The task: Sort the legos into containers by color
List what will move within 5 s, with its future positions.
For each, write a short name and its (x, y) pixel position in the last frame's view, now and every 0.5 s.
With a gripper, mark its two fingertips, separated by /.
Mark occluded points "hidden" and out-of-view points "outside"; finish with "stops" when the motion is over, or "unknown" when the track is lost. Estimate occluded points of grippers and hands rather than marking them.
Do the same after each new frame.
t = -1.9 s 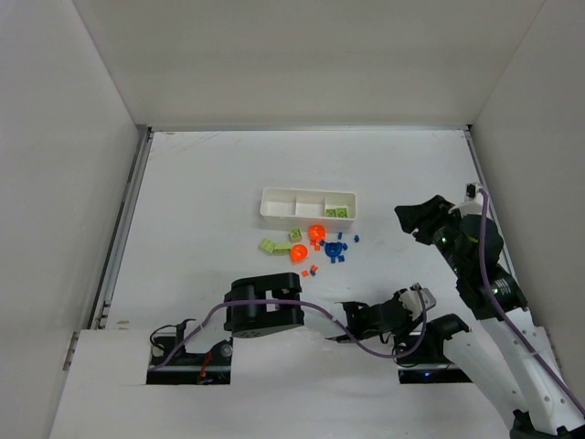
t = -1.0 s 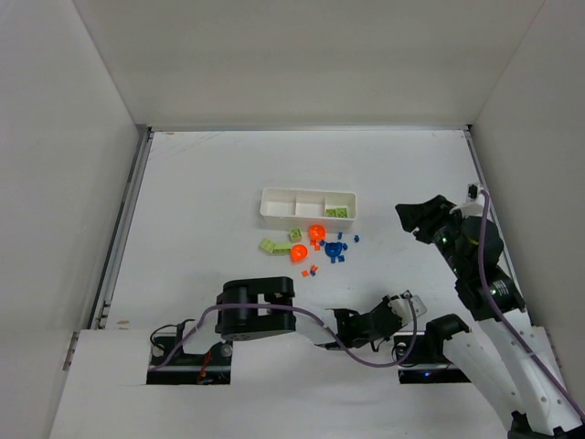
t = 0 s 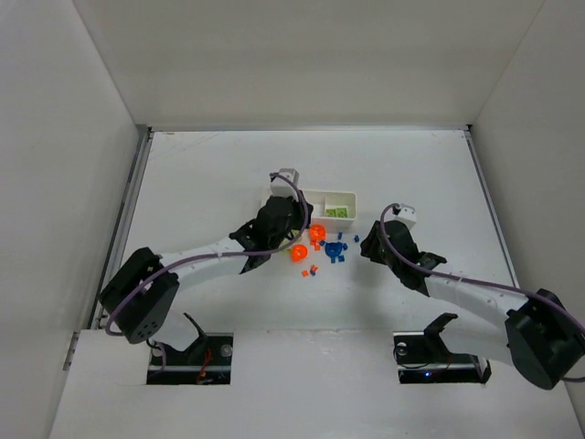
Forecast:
robot's left gripper: (306, 206)/(312, 206) (307, 204)/(313, 204) (303, 203)/(314, 204) (294, 258)/(306, 261) (292, 266)/(305, 269) (303, 272)/(316, 278) (309, 270)/(321, 276) (309, 268)/(319, 272) (313, 269)/(319, 271) (303, 239)/(309, 241) (304, 204)/(311, 204)
robot's right gripper: (362, 243)/(373, 246) (356, 240)/(367, 242) (352, 237)/(359, 238) (355, 228)/(356, 229) (323, 202)/(324, 202) (311, 203)/(322, 204) (317, 202)/(327, 203) (329, 209)/(339, 210) (332, 216)/(342, 217) (340, 235)/(347, 235) (321, 266)/(334, 263)

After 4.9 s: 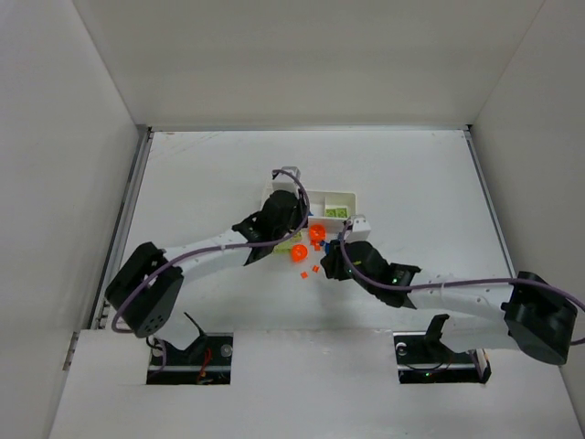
small orange lego piece: (315, 269) (315, 269) hidden hidden hidden hidden hidden (279, 204) stops
robot's left gripper: (302, 209)/(308, 210) (306, 204)/(318, 204) (286, 211)/(298, 211) (273, 251)/(285, 252) (263, 263)/(276, 264) (258, 273)/(271, 272) (284, 280)/(298, 280) (299, 275)/(312, 274) (302, 272)/(311, 270) stops
robot's right gripper: (322, 260)/(333, 258) (315, 271)/(330, 267) (311, 269)/(322, 267) (310, 267)/(314, 266) (301, 253)/(305, 252) (273, 202)/(279, 201) (281, 201)/(293, 201) (333, 211)/(345, 212) (348, 213)/(359, 215) (358, 206)/(369, 208) (364, 201)/(375, 204)

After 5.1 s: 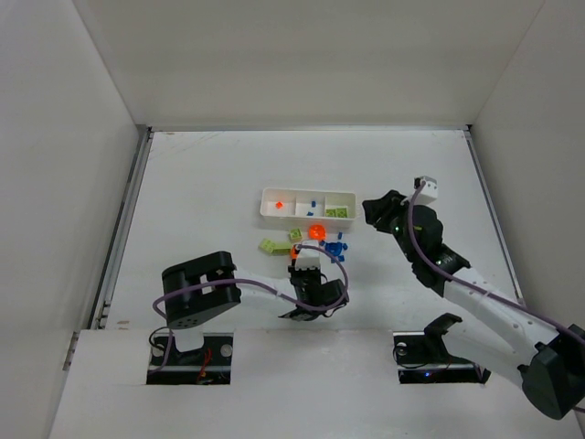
robot's left gripper: (303, 272)/(308, 271) (296, 259)/(300, 259) (275, 226)/(282, 224) (315, 291)/(328, 297) (319, 297)/(330, 303) (322, 298)/(328, 301) (316, 270)/(322, 272) (283, 204)/(290, 204) (273, 207)/(287, 206) (273, 236)/(287, 237) (281, 256)/(298, 257)
robot's right gripper: (365, 201)/(376, 204) (364, 216)/(375, 218) (344, 245)/(352, 246) (354, 247)/(362, 248) (358, 248)/(366, 250) (358, 248)/(367, 250) (358, 249)/(367, 250) (351, 260)/(360, 261) (343, 256)/(353, 257) (335, 254)/(347, 255) (330, 250)/(339, 251)

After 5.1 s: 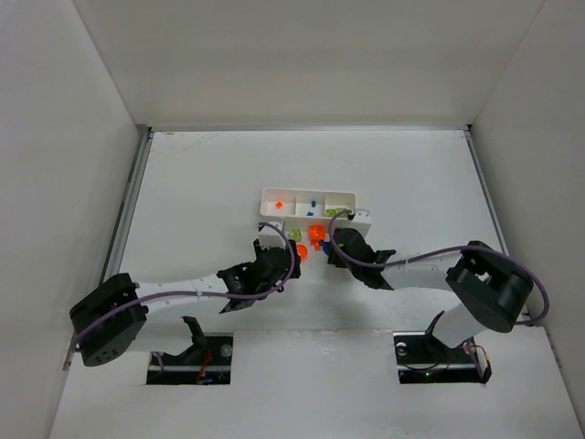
large round blue lego: (330, 248) (334, 246) (342, 252) (346, 251) (346, 250) (344, 245) (337, 232) (310, 207) stops
small blue lego piece: hidden hidden (398, 236) (414, 232) (414, 232) (414, 232) (414, 232) hidden hidden (414, 232) (414, 232)
robot's left gripper: (281, 256)/(299, 257) (282, 256)/(299, 256) (279, 262)/(294, 261) (278, 264)/(292, 262) (279, 265)/(293, 263) (279, 265)/(294, 263) (274, 260)/(288, 257) (274, 263)/(288, 260) (282, 262)/(295, 259) (294, 257)/(299, 255) (302, 249)/(305, 248)
robot's right gripper: (330, 250)/(339, 251) (337, 245)/(340, 246) (329, 228)/(331, 228) (341, 246)/(357, 249) (347, 251)/(359, 253) (345, 245)/(352, 247) (334, 225)/(342, 227) (305, 201)/(320, 202) (324, 208)/(339, 209) (330, 240)/(344, 241) (344, 241)/(357, 244)

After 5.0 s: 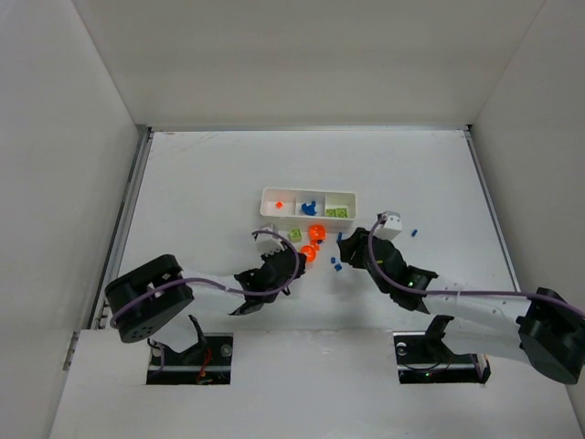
large round orange lego: (307, 253) (281, 198) (275, 208) (277, 209) (278, 209) (278, 209) (278, 209) (281, 209) stops
large round orange lego: (316, 232) (316, 232) (316, 232) (316, 232) (309, 224) (299, 214) (289, 203) (286, 204) stops
robot's left gripper: (302, 255)/(305, 255) (276, 201)/(279, 199) (269, 206)/(279, 200) (274, 226)/(282, 223) (281, 242)/(291, 241) (271, 242)/(281, 240) (247, 237)/(257, 234) (248, 239)/(258, 235) (262, 249)/(273, 247) (267, 249)/(278, 248) (268, 250)/(279, 249)
robot's right gripper: (340, 242)/(353, 244) (351, 245)/(361, 247) (326, 241)/(340, 243) (320, 236)/(331, 238) (324, 230)/(325, 230) (324, 231)/(324, 231) (296, 200)/(296, 200) (284, 197)/(291, 199) (416, 210)/(422, 216) (413, 233)/(425, 241) (411, 229)/(417, 233)

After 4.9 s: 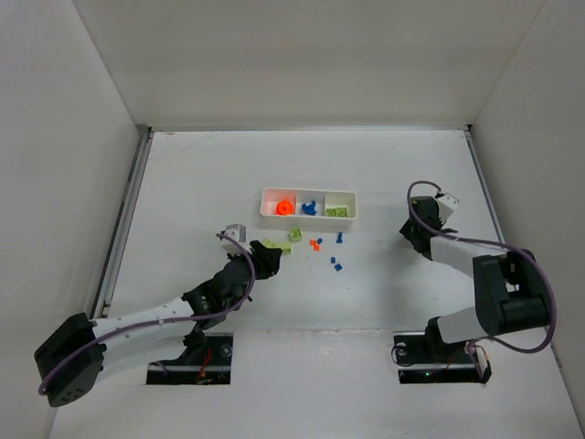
long lime green lego brick: (282, 248) (282, 248) (282, 248) (282, 248) (282, 248) hidden hidden hidden hidden (336, 205) (337, 204)
robot's left gripper: (268, 249)/(279, 248) (267, 248)/(278, 247) (258, 246)/(270, 244) (250, 254)/(265, 251) (253, 251)/(270, 249) (237, 242)/(252, 237) (231, 245)/(245, 239) (246, 256)/(266, 252) (253, 254)/(276, 251) (254, 253)/(277, 250) (255, 250)/(275, 244)
robot's right gripper: (410, 229)/(419, 235) (414, 231)/(415, 232) (376, 211)/(378, 212) (313, 202)/(315, 203) (304, 201)/(315, 203) (276, 250)/(299, 244) (275, 249)/(292, 245) (293, 240)/(308, 238) (333, 199)/(348, 200) (332, 197)/(354, 198) (334, 209)/(356, 209)

